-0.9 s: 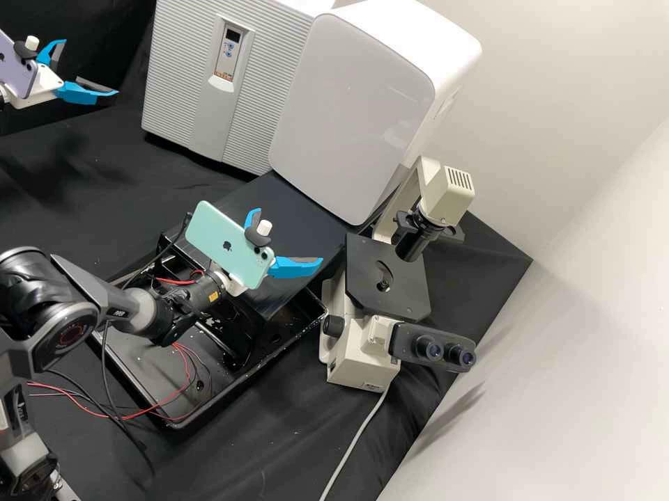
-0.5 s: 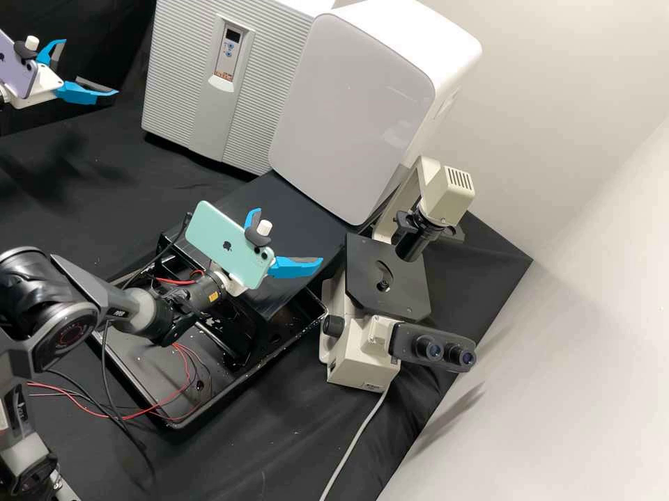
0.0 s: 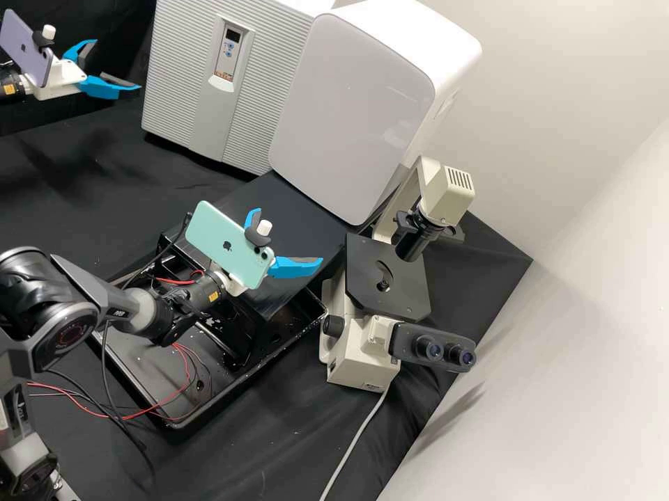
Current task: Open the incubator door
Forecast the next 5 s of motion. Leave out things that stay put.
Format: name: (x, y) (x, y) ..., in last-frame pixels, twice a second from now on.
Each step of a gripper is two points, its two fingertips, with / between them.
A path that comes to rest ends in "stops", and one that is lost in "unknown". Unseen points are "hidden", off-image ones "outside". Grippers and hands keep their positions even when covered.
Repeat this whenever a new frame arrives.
left gripper: (97, 41)/(140, 87) (143, 5)/(182, 56) (159, 7)/(199, 54) (160, 8)/(201, 53) (159, 18)/(198, 63) (157, 27)/(194, 72) (156, 37)/(191, 81) (156, 33)/(190, 79) (156, 30)/(189, 77) (156, 31)/(188, 70) (156, 31)/(183, 61)

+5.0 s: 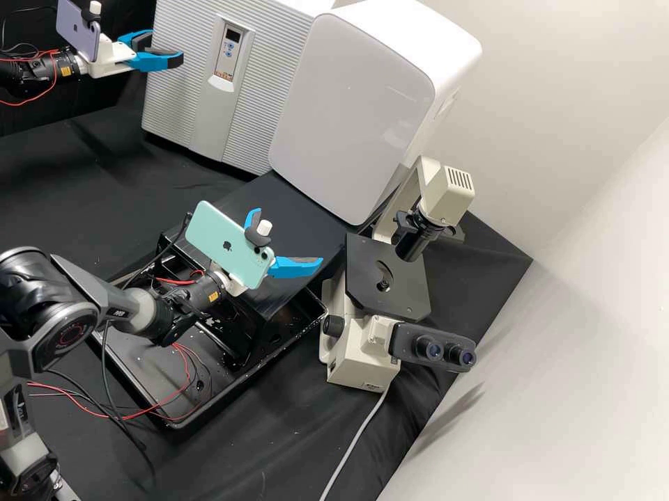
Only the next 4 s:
ribbed white incubator door: (222, 78) (222, 78) (221, 79) (217, 85) (220, 92) (224, 99) stops
left gripper: (156, 31)/(183, 61) (155, 32)/(178, 54) (153, 35)/(174, 55) (145, 51)/(159, 69) (133, 64)/(138, 75) (125, 77)/(130, 86) (120, 65)/(125, 75) (111, 58)/(118, 70) (91, 52)/(111, 72)

